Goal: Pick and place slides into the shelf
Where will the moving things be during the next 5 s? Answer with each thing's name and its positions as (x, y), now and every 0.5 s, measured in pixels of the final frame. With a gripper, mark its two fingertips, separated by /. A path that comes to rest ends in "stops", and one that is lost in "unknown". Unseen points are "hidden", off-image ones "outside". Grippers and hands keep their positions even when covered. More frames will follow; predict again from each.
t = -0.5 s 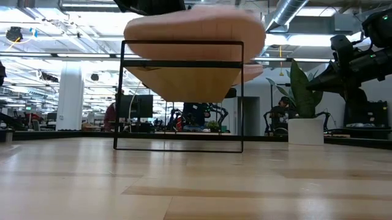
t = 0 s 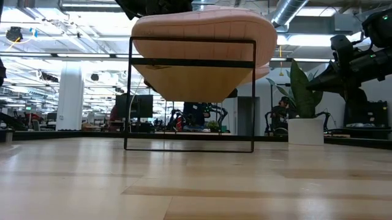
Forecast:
robot's left gripper: (220, 40)/(217, 38) (216, 46)/(213, 42) (195, 46)/(192, 43) outside outside (115, 15)/(109, 0) (107, 27)/(98, 12) (106, 35)/(97, 21) (102, 70)/(95, 58) (93, 92)/(85, 78) (46, 123)/(31, 108)

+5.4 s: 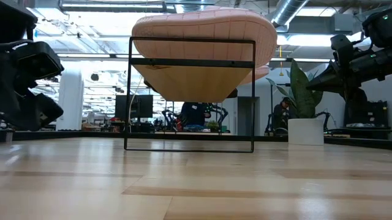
robot's left gripper: (45, 131)/(27, 118) (55, 131)/(39, 121) stops

